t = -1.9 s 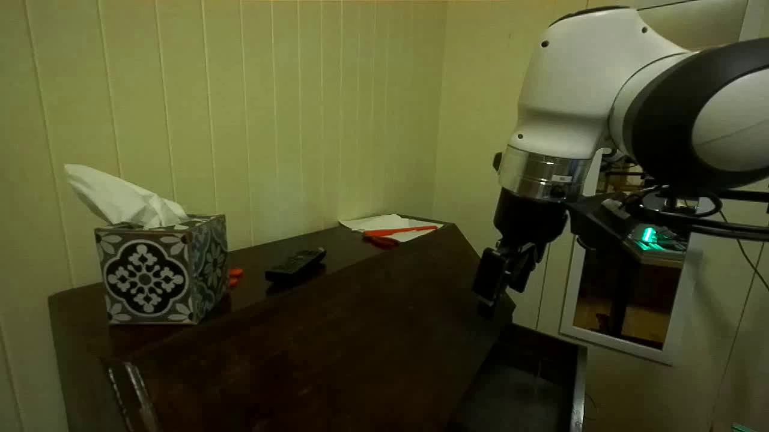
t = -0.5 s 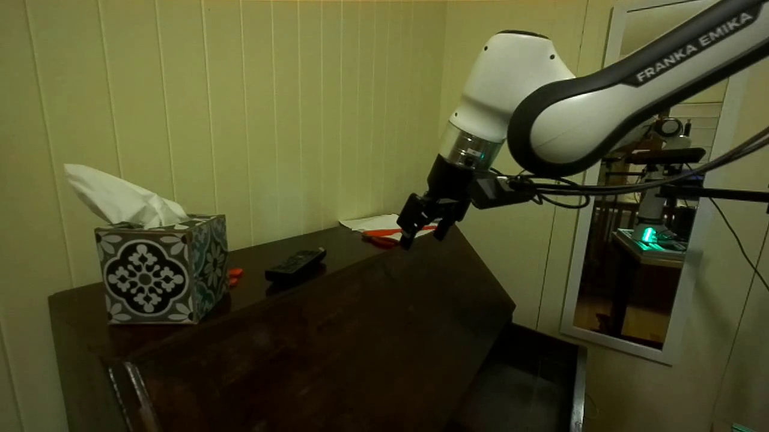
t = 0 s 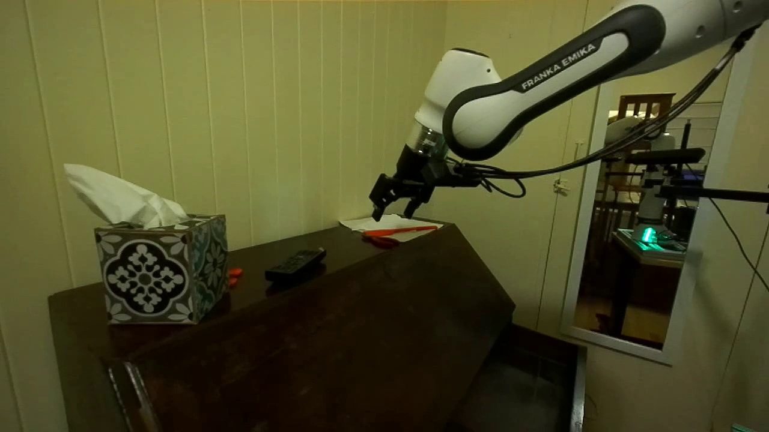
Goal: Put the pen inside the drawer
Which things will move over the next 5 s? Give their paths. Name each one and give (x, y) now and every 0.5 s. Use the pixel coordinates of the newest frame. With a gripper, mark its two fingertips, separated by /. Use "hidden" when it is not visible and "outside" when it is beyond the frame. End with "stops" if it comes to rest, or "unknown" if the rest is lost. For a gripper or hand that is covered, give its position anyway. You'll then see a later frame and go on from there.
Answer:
red-handled pliers: (381, 241) (381, 241) (381, 241) (381, 241) (381, 241) (380, 242) (380, 241) (380, 240) (378, 235) (418, 216) (512, 238)
gripper: (406, 217)/(377, 219) (399, 216)/(371, 218) (399, 223)/(373, 226) (387, 231)/(364, 236) (379, 240)/(362, 244) (377, 241)/(364, 244) (381, 241)/(371, 244) (378, 242)/(375, 243) (373, 238)/(370, 237) (410, 210)/(407, 208) (517, 235)/(516, 231)

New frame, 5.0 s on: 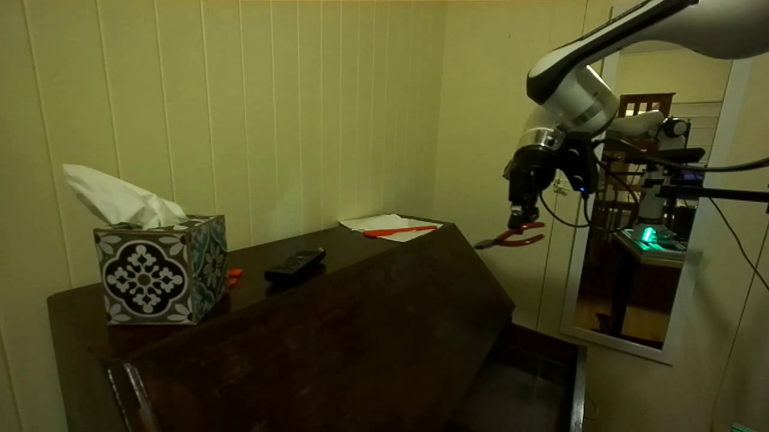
red-handled pliers: (512, 238) (535, 302) (532, 318) (565, 333) (566, 338) (561, 344) (549, 348) (536, 355) (524, 363) stops
gripper: (517, 235)/(516, 231) (545, 301)/(544, 300) (538, 316)/(537, 316) (570, 332)/(568, 332) (567, 335)/(563, 335) (559, 348)/(555, 348) (547, 344)/(544, 344) (531, 353)/(527, 353) (520, 357)/(517, 357) (518, 359)/(514, 358) (530, 358)/(513, 358)

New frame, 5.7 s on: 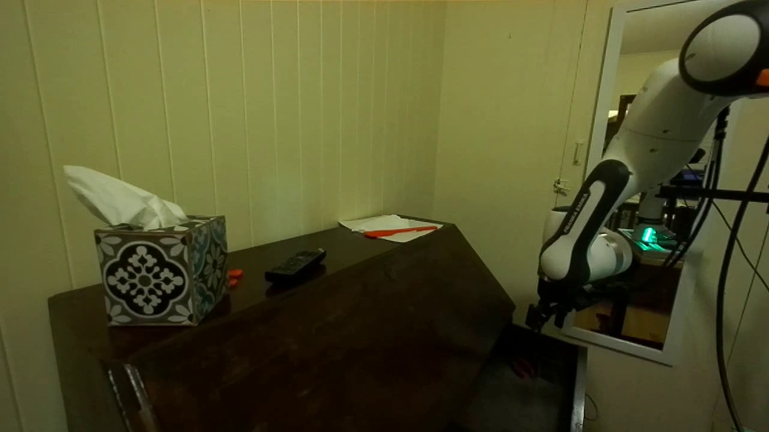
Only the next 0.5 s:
gripper: (557, 325)/(536, 336) (562, 286)/(553, 303)

